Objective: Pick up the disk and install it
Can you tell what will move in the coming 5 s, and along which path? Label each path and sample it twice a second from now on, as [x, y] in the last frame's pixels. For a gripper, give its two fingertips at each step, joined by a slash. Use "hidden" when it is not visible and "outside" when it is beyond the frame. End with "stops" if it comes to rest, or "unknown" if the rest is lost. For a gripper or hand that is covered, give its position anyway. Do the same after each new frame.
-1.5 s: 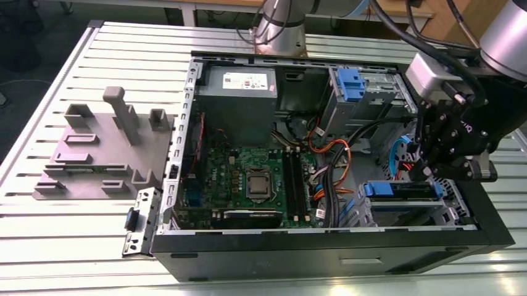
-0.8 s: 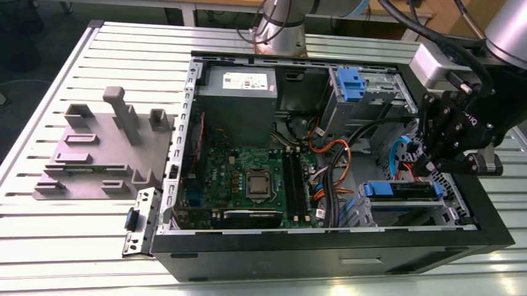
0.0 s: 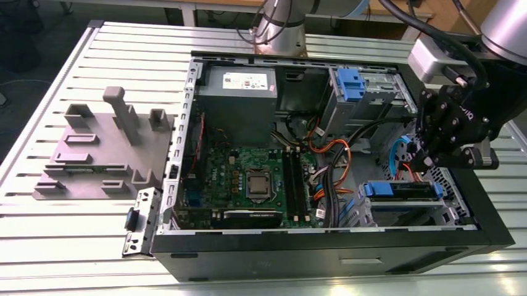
gripper: [417, 168]/[417, 169] [417, 163]/[417, 163] [418, 155]/[419, 155] [418, 147]/[418, 147] [416, 141]/[416, 142] [416, 141]/[416, 141] [416, 141]/[417, 141] [413, 140]/[416, 144] [410, 141]/[415, 148] [409, 146]/[414, 153] [408, 152]/[410, 155]

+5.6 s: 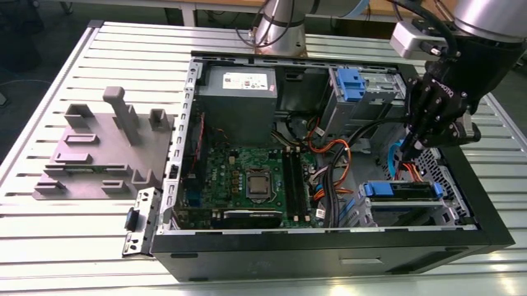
gripper: [407, 153]/[409, 156] [408, 157]/[410, 160] [408, 162]/[410, 165] [407, 165]/[409, 169] [406, 167]/[408, 170] [408, 171]/[409, 174] [406, 173]/[408, 177] [406, 173]/[408, 177] [407, 177]/[409, 181] stops

